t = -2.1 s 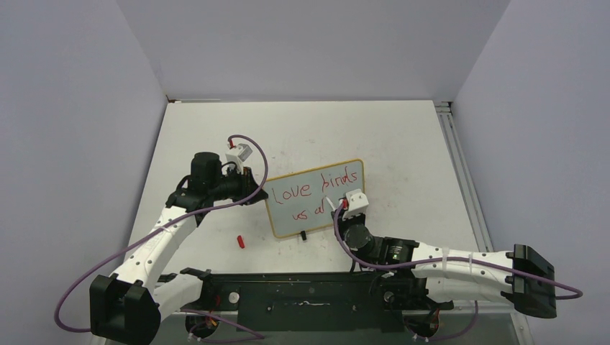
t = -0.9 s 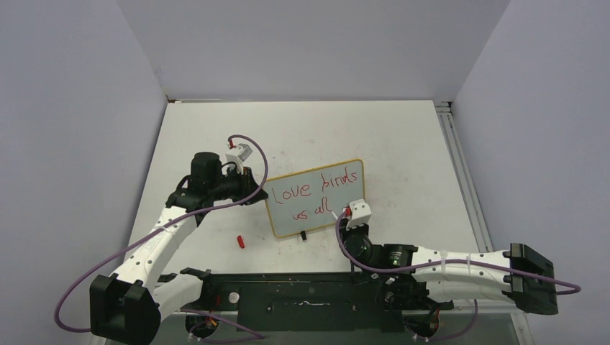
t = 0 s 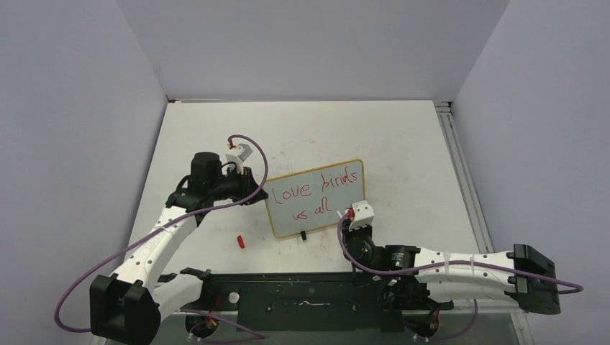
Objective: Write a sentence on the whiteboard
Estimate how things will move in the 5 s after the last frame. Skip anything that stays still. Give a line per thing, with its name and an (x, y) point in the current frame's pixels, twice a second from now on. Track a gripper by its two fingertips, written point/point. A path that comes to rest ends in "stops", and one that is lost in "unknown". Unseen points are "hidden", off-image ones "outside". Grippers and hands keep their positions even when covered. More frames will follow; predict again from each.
white marker pen: (344, 223) (343, 222) (345, 221) (344, 211) (358, 200) (360, 200) (363, 200) (365, 200) (365, 200) (347, 211) (317, 230)
red marker cap: (240, 242) (240, 242) (240, 242) (240, 242) (240, 242) (240, 242) (240, 242) (240, 242) (240, 241) (242, 234) (246, 225)
robot's left gripper: (265, 194)/(267, 194) (265, 194)/(267, 194) (265, 194)/(267, 194) (255, 193)/(269, 197) (231, 213)/(246, 207) (236, 236)/(247, 230) (234, 243)/(241, 239) (235, 243)/(242, 240) (237, 241)/(241, 240) (239, 232)/(242, 231) (243, 224)/(246, 222)
robot's right gripper: (342, 225)/(347, 224) (342, 224)/(346, 223) (342, 222)/(346, 221) (341, 213)/(345, 211) (354, 202)/(358, 200) (361, 201)/(365, 200) (359, 203)/(364, 201) (361, 202)/(365, 200) (361, 202)/(365, 201) (343, 211)/(347, 209) (317, 227)/(320, 224)

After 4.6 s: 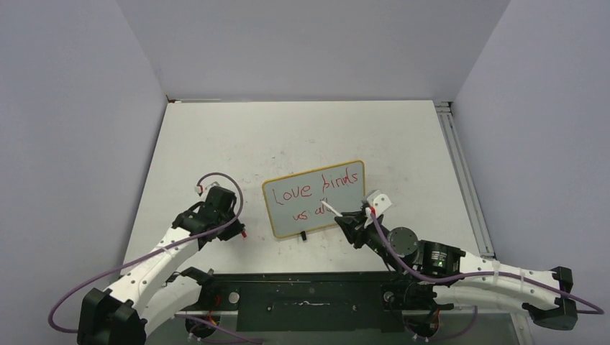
white marker pen: (339, 215) (308, 235) (288, 249) (283, 245) (278, 240) (277, 238) (275, 237) (273, 236) (272, 236) stops
red marker cap: (242, 232) (248, 223) (253, 217) stops
robot's left gripper: (240, 230)/(243, 229) (245, 221)/(248, 219) (250, 215)/(252, 213) stops
robot's right gripper: (336, 217)/(340, 214) (307, 237)/(310, 234) (287, 250)/(290, 247) (278, 247)/(282, 244) (276, 242)/(280, 239) (276, 240)/(280, 237) (274, 239)/(278, 236) (273, 239)/(277, 236) (272, 240)/(276, 237) (269, 240)/(272, 237) (267, 236)/(271, 233)

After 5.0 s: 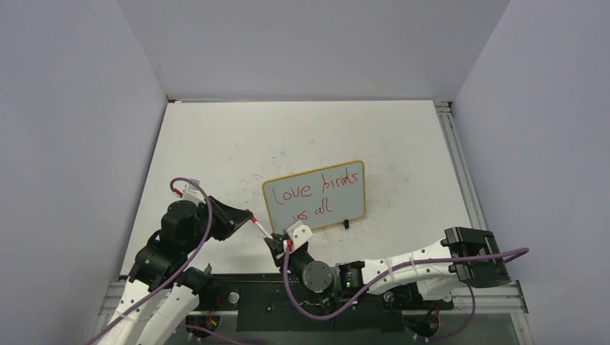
white marker pen: (268, 235) (263, 232) (261, 229) (266, 224) (282, 208) (304, 184) (301, 187) (294, 191) stops
red marker cap: (251, 216) (248, 214) (248, 211) (254, 204) (270, 187) (289, 162) (282, 167) (272, 175) (273, 173) (271, 176) (269, 178)
robot's left gripper: (249, 215)/(251, 213) (247, 213)/(249, 211) (247, 210)/(248, 208) (249, 210)/(252, 207) (241, 207)/(253, 200) (252, 176)/(266, 182) (267, 163)/(275, 177) (270, 161)/(276, 174) (270, 164)/(273, 172) stops
robot's right gripper: (267, 236)/(271, 233) (263, 233)/(267, 230) (260, 228)/(264, 226) (265, 222)/(269, 219) (274, 218)/(279, 216) (301, 185)/(305, 183) (302, 184)/(304, 181) (293, 193)/(294, 190) (293, 191)/(293, 188) (290, 193)/(291, 190) (288, 195)/(289, 192)

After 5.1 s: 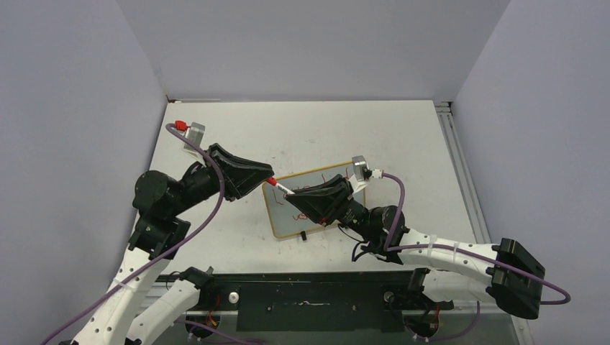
white marker pen: (292, 193) (290, 192) (288, 191) (290, 185) (293, 179) (313, 168) (341, 148) (382, 152) (400, 181) (391, 203) (385, 209)
red marker cap: (269, 179) (266, 178) (262, 176) (266, 169) (270, 162) (293, 148) (330, 131) (377, 138) (395, 170) (389, 190) (387, 194)
robot's left gripper: (272, 166)/(273, 169) (271, 167)/(271, 169) (268, 164)/(269, 166) (269, 162)/(270, 164) (270, 158)/(272, 160) (268, 143)/(287, 161) (220, 150)/(250, 150) (200, 181)/(229, 176) (194, 182)/(225, 177) stops
robot's right gripper: (288, 195)/(288, 192) (286, 194)/(286, 191) (282, 192)/(283, 188) (281, 189)/(282, 185) (284, 186)/(285, 182) (310, 169)/(313, 167) (338, 144)/(342, 143) (391, 136)/(395, 137) (392, 186)/(396, 187) (390, 193)/(398, 197) (386, 186)/(410, 198)

